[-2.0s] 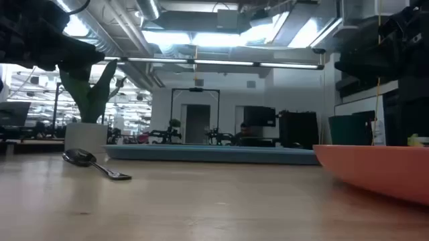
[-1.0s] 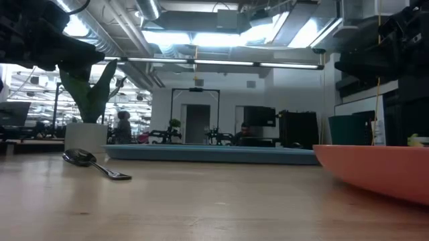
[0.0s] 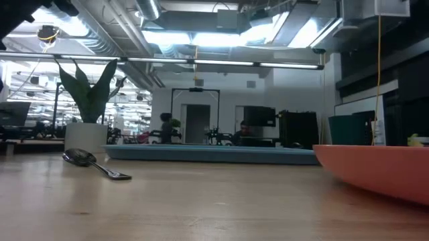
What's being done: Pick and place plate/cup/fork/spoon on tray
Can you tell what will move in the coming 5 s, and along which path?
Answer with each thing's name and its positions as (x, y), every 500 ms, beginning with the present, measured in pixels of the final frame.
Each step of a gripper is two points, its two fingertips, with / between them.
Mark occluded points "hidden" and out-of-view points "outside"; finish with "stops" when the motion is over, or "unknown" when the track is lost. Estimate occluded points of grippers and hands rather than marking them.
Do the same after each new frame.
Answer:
dark teal cup: (349, 135) (349, 135) (349, 135) (350, 135) (351, 135) (303, 105) (275, 111) (267, 130) stops
robot's right gripper: outside (326, 15)/(333, 13) (321, 71)/(328, 71) (332, 105)/(339, 107) (337, 125)/(343, 126) (299, 99)/(299, 99) (262, 88)/(262, 88) (256, 120)/(257, 120) (254, 118)/(257, 118) (262, 103)/(265, 105) (370, 110)/(369, 110)

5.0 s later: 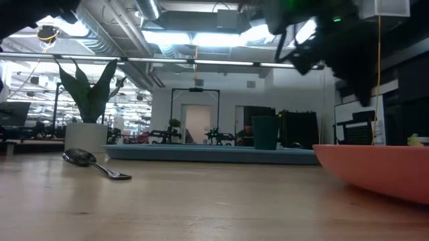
coral red plate: (406, 171) (405, 170) (391, 168) (336, 145) (212, 71) (187, 86) (182, 123) (189, 134) (192, 140) (190, 142) (189, 144)
robot's right gripper: (370, 110)/(369, 110) (409, 152)/(403, 148) (424, 182)/(417, 178) (336, 108)/(336, 108) (227, 28)/(227, 28) (223, 79)/(223, 79) (213, 113)/(213, 113) (219, 119)/(221, 119) (215, 117)/(218, 117) (230, 52)/(232, 53) (305, 81)/(306, 82)

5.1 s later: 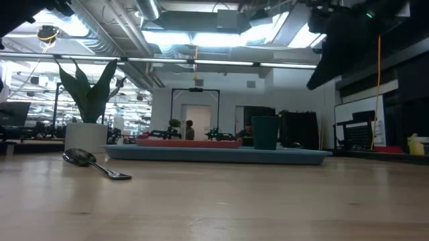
metal spoon: (94, 165) (94, 165) (94, 165) (94, 165) (94, 165) (94, 165) (94, 165) (94, 165) (94, 165) (133, 163) (191, 160)
fork with orange handle: hidden hidden hidden hidden hidden hidden hidden hidden hidden (40, 165) (76, 165)
robot's left gripper: outside outside (112, 18)/(109, 11) (84, 27)/(81, 13) outside outside outside outside outside (94, 161)/(94, 156) (163, 35)/(161, 20)
robot's right gripper: (306, 90)/(307, 91) (310, 85)/(308, 87) (325, 66)/(322, 66) (327, 52)/(325, 54) (327, 45)/(325, 47) (327, 51)/(325, 53) (327, 58)/(325, 60) (327, 58)/(325, 60) (327, 58)/(325, 60) (327, 58)/(325, 60) (332, 63)/(329, 66)

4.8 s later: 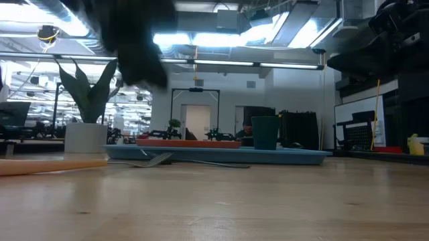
metal spoon: (192, 161) (190, 160) (190, 160) (190, 160) (190, 160) (192, 160) (206, 162) (223, 165) (226, 166) (228, 175) (216, 177)
fork with orange handle: (76, 165) (76, 165) (76, 165) (76, 165) (76, 165) (76, 165) (79, 165) (82, 165) stops
robot's left gripper: (167, 86)/(166, 78) (79, 37)/(76, 20) (160, 118)/(160, 118) (161, 139)/(161, 139) (190, 149)/(190, 149) (188, 153)/(188, 153) (198, 163)/(198, 163) (248, 124)/(248, 124) (278, 166)/(278, 166) (269, 193)/(269, 193) (225, 145)/(225, 145)
robot's right gripper: (330, 62)/(327, 65) (332, 63)/(329, 66) (332, 61)/(329, 64) (332, 61)/(329, 64) (332, 61)/(329, 64) (332, 61)/(329, 64) (332, 60)/(329, 63) (334, 59)/(330, 62) (336, 59)/(332, 62) stops

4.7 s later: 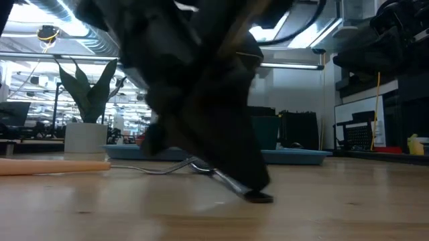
metal spoon: (228, 181) (209, 174) (190, 167) (182, 165) stops
fork with orange handle: (86, 166) (86, 166) (86, 166) (86, 166) (86, 166) (71, 165) (52, 163) (52, 163) (61, 164) (86, 166) (92, 166)
robot's left gripper: (249, 196)/(249, 196) (212, 118)/(212, 118) (146, 152)/(146, 153) (150, 177)/(150, 177) (152, 174)/(152, 174) (127, 167)/(127, 167) (120, 123)/(120, 123) (13, 124)/(13, 124) (43, 162)/(43, 162) (132, 145)/(132, 145) (172, 108)/(172, 108)
robot's right gripper: (337, 59)/(333, 62) (339, 65)/(335, 67) (340, 65)/(335, 68) (340, 66)/(336, 69) (340, 68)/(336, 70) (341, 69)/(336, 71) (343, 69)/(338, 71) (343, 69)/(338, 72) (343, 69)/(338, 72) (344, 74)/(339, 77) (342, 66)/(338, 70)

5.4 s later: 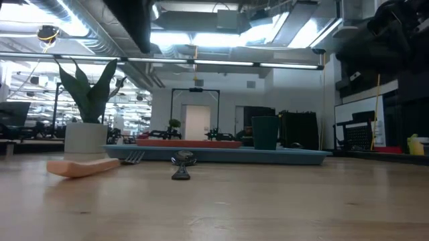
metal spoon: (182, 165) (182, 165) (182, 165) (210, 166) (245, 168) (280, 169) (295, 169) (309, 169) (362, 172) stops
robot's left gripper: (148, 54)/(148, 54) (174, 142)/(174, 142) (179, 147)/(179, 147) (216, 163)/(216, 163) (193, 153)/(193, 153) (234, 162)/(234, 162) (202, 154)/(202, 154) (280, 176)/(280, 176) (352, 173)/(352, 173) (154, 114)/(154, 114) (50, 115)/(50, 115)
robot's right gripper: (341, 53)/(336, 57) (343, 52)/(338, 57) (346, 62)/(341, 65) (346, 66)/(341, 70) (346, 66)/(341, 70) (347, 67)/(342, 71) (347, 71)/(342, 75) (348, 73)/(343, 77) (349, 76)/(344, 79) (349, 77)/(344, 81) (349, 82)/(344, 86)

